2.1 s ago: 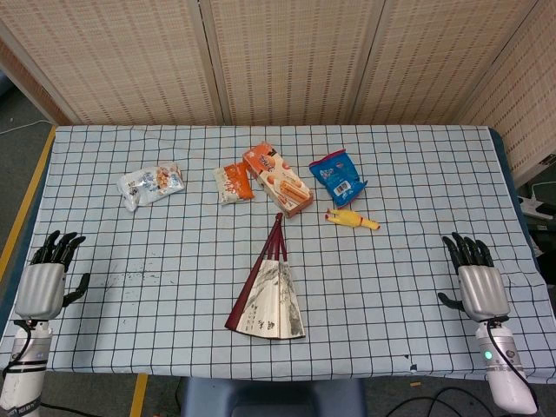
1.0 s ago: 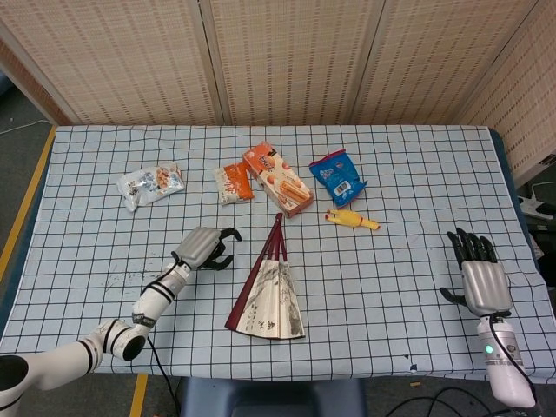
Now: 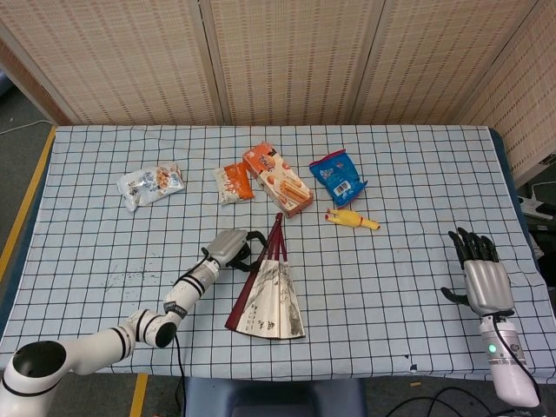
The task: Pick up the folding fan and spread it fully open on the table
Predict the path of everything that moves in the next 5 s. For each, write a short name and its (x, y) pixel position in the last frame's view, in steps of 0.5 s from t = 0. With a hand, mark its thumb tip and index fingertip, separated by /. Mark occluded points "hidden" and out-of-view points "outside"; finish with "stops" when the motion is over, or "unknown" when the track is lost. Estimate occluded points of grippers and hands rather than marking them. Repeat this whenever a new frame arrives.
folding paper fan with dark red ribs: (268, 295) (268, 295) (268, 295) (272, 298) (286, 307) (288, 304) (290, 286) (279, 263) (261, 247) (244, 234) (236, 219)
left robot hand: (259, 264)/(266, 246) (243, 257)/(251, 238) (248, 258)/(260, 235) (262, 265)/(275, 242) (270, 275)/(280, 260) (270, 272)/(280, 262) (263, 257)/(268, 251) (250, 242)/(255, 236) (234, 230)/(240, 225) (217, 212)/(224, 207) (203, 191)/(211, 186)
right robot hand: (441, 288)/(449, 232) (439, 290)/(447, 234) (439, 292)/(447, 235) (439, 294)/(447, 235) (440, 293)/(449, 235) (440, 293)/(448, 235) (435, 296)/(442, 237) (415, 293)/(415, 236) (391, 280)/(387, 222) (387, 272)/(385, 213) (382, 273)/(380, 216)

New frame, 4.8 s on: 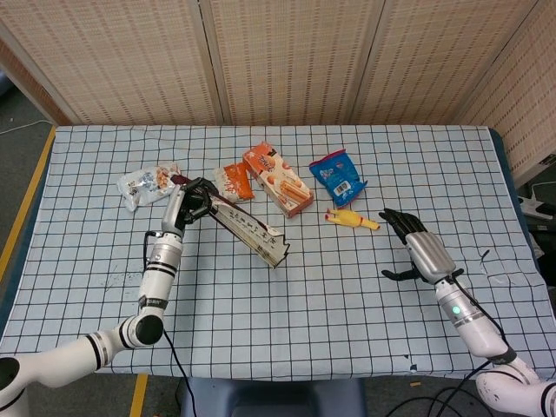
folding paper fan with dark red ribs: (240, 224) (230, 211) (225, 209) (222, 208) (192, 190) (187, 185) (198, 188) (205, 189) (208, 180) (212, 177) (219, 180)
left robot hand: (209, 198)/(217, 193) (194, 182)/(202, 176) (189, 177)/(196, 171) (186, 180)/(188, 166) (158, 180)/(148, 165) (154, 179)/(143, 163) (163, 178)/(154, 162) (170, 178)/(162, 161) (172, 172)/(163, 154) stops
right robot hand: (381, 271)/(379, 214) (384, 276)/(381, 219) (382, 281)/(379, 223) (381, 283)/(377, 227) (379, 285)/(374, 230) (376, 288)/(371, 233) (373, 288)/(367, 233) (323, 258)/(324, 204) (281, 247)/(286, 194) (255, 237)/(263, 186) (271, 222)/(271, 179)

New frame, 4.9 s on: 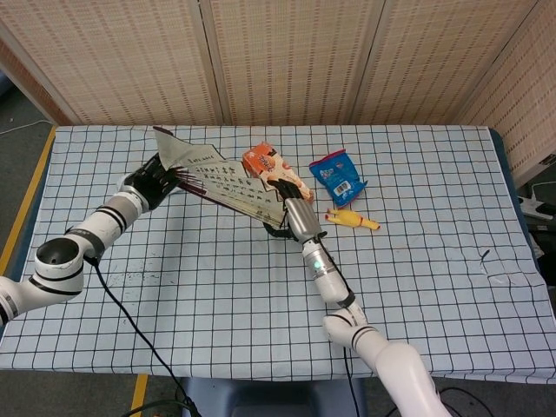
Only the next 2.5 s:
folding paper fan with dark red ribs: (217, 178) (228, 189) (259, 240) (277, 265) (292, 276) (298, 276)
left robot hand: (177, 173)/(165, 154) (165, 176)/(157, 154) (149, 172)/(150, 159) (154, 178)/(156, 168) (158, 183)/(165, 173) (168, 191)/(179, 177)
right robot hand: (264, 223)/(268, 182) (296, 219)/(285, 167) (330, 217)/(320, 170) (345, 242)/(333, 212) (362, 260)/(342, 231) (385, 274)/(357, 234)

